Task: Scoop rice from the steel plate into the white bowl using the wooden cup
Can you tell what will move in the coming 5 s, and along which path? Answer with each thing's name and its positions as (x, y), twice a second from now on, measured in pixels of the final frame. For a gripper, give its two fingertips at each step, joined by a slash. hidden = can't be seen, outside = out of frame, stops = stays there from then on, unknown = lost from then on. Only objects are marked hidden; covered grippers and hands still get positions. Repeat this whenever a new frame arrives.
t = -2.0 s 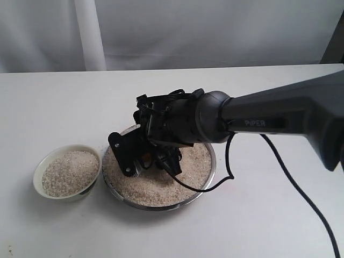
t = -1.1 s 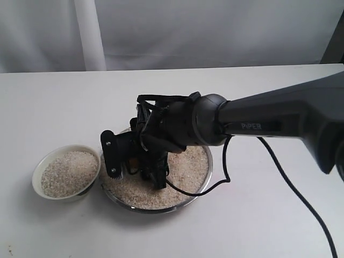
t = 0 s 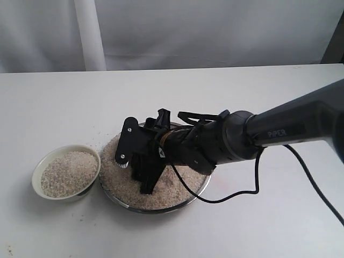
wooden cup: hidden (138, 141) (132, 126) (124, 117) (97, 116) (75, 134) (74, 149) (74, 150) (72, 148) (69, 146) (64, 143)
robot's right gripper: (133, 169)/(141, 136) (132, 161)/(149, 130) (117, 135)/(142, 109) (113, 136)/(137, 108) (88, 135)/(106, 100) (70, 149)/(79, 107) (85, 160)/(82, 120) (88, 158)/(81, 119) (97, 154)/(84, 119) (93, 148)/(73, 115) (90, 140)/(62, 112)

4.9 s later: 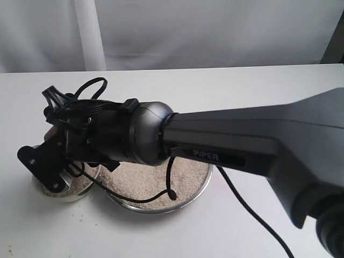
wooden cup: (64, 143) hidden hidden hidden (77, 82) (117, 79) (184, 72) (251, 66) (273, 85) (268, 109) (259, 132)
robot's right gripper: (90, 143)/(64, 113) (91, 133)/(59, 107) (86, 133)/(51, 109) (73, 144)/(57, 106) (48, 116)/(63, 69) (138, 77)/(168, 40) (234, 61)/(278, 43) (235, 75)/(278, 57) (241, 95)/(281, 86) (237, 138)/(271, 130) (237, 140)/(271, 132)

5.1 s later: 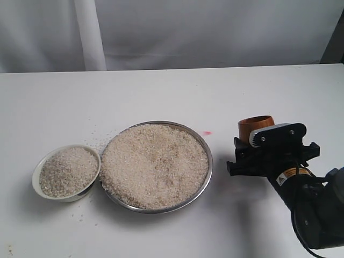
wooden cup: (257, 137) (254, 150) (256, 154) (259, 157) (262, 159) (267, 163) stops
robot's right gripper: (237, 141)/(271, 132) (237, 156)/(269, 146) (237, 159)/(269, 148) (237, 160)/(272, 148) (237, 160)/(272, 148) (242, 162)/(278, 149) (237, 155)/(281, 139) (236, 116)/(288, 100) (294, 112)/outside (325, 105)/(325, 105) (325, 105)/(325, 105)

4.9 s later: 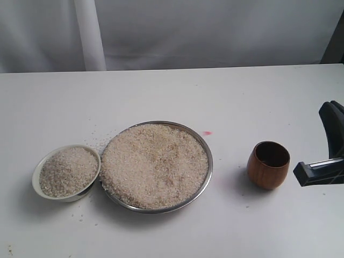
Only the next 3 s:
robot's right gripper: (325, 105)/(325, 105) (324, 113)/(324, 113) outside outside outside outside outside

